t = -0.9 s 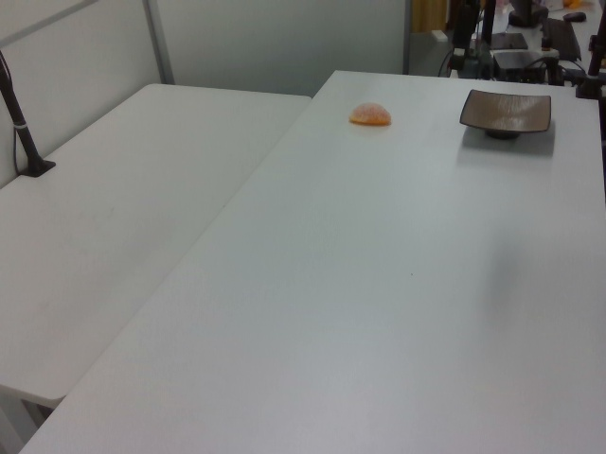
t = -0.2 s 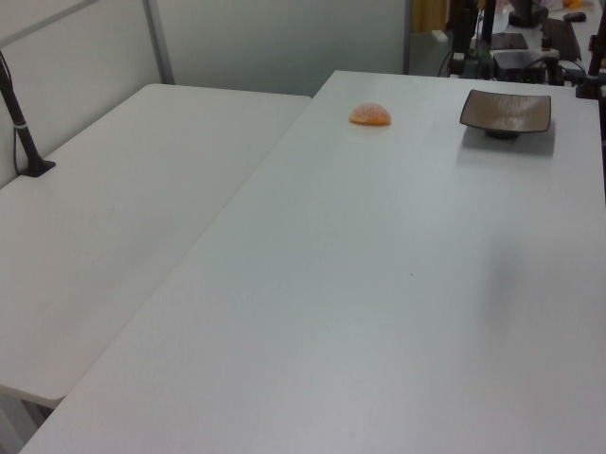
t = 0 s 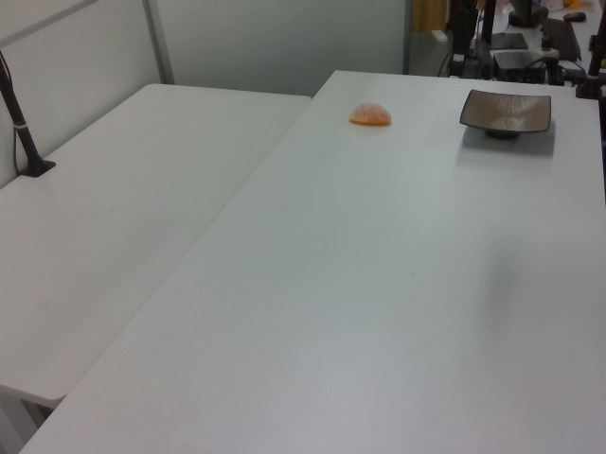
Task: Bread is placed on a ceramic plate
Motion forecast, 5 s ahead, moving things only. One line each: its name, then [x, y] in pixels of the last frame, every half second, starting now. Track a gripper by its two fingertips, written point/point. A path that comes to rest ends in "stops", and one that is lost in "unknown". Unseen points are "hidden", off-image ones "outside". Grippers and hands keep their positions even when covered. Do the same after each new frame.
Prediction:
gripper: [458, 61]/[455, 75] [464, 64]/[462, 78] [461, 45]/[457, 58] [427, 35]/[416, 48] [406, 44]/[393, 59] [397, 58]/[384, 74] [386, 71]/[371, 88] [382, 82]/[367, 100] [385, 93]/[369, 110] [384, 103]/[369, 120] [378, 111]/[372, 117]

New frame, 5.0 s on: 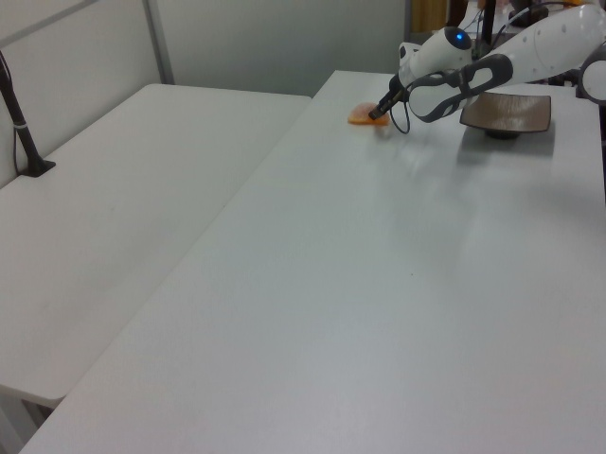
orange bread roll: [368, 114] [368, 113] [371, 80] [397, 49] [448, 38] [486, 56] [496, 83] [494, 105] [492, 110] stops
gripper: [378, 111]/[372, 117] [376, 111]/[374, 114] [379, 79]/[376, 82] [400, 47]/[398, 50] [461, 35]/[459, 37] [494, 48]/[492, 51] [504, 77]/[503, 80] [500, 104]/[499, 107] [503, 106]/[500, 112] [511, 105]/[504, 119] [517, 92]/[507, 111]

